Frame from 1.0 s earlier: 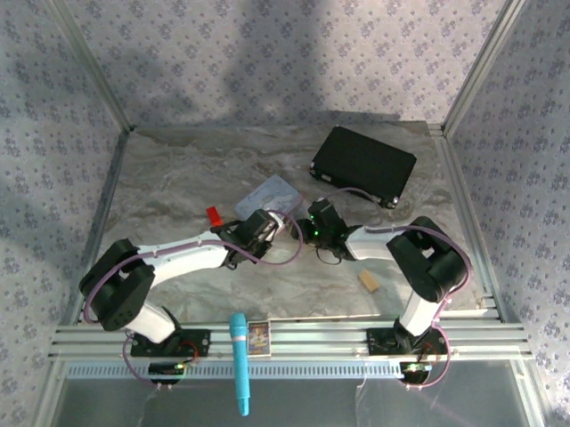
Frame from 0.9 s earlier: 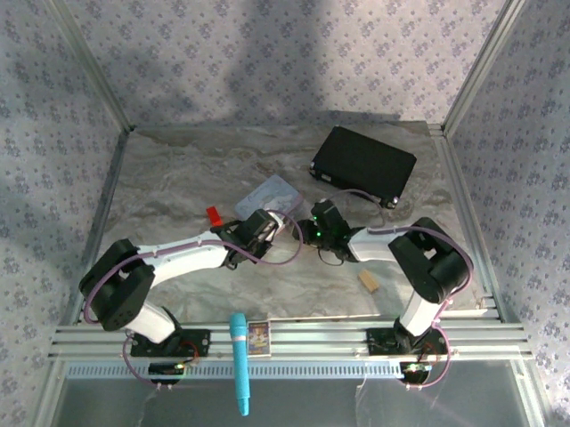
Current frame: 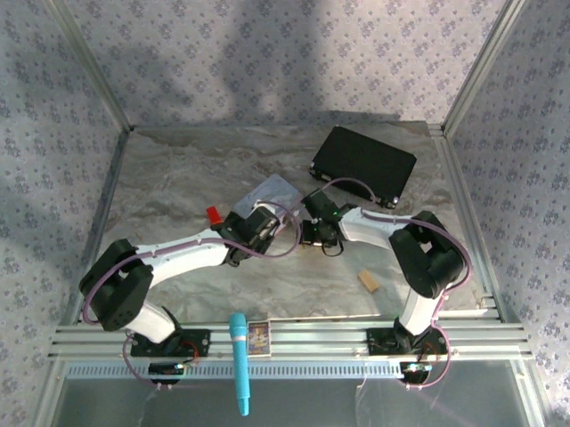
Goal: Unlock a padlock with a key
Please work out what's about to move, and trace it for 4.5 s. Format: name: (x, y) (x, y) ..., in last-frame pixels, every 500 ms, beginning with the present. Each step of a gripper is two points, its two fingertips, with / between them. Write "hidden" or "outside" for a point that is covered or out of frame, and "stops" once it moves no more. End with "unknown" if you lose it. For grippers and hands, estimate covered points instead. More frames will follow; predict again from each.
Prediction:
robot's left gripper: (240, 219)/(265, 233) (231, 217)/(260, 228) (225, 212)/(256, 221) (225, 211)/(257, 218) (222, 215)/(255, 220) (200, 208)/(234, 208) (148, 212)/(181, 201) (145, 217)/(176, 206) (156, 208)/(186, 202) (162, 203)/(193, 200)
robot's right gripper: (303, 237)/(317, 238) (311, 240)/(327, 240) (307, 242)/(328, 239) (305, 232)/(324, 228) (301, 237)/(318, 233) (298, 234)/(326, 227) (357, 205)/(391, 203) (412, 214)/(442, 226) (394, 206)/(423, 212) (387, 204)/(418, 208)

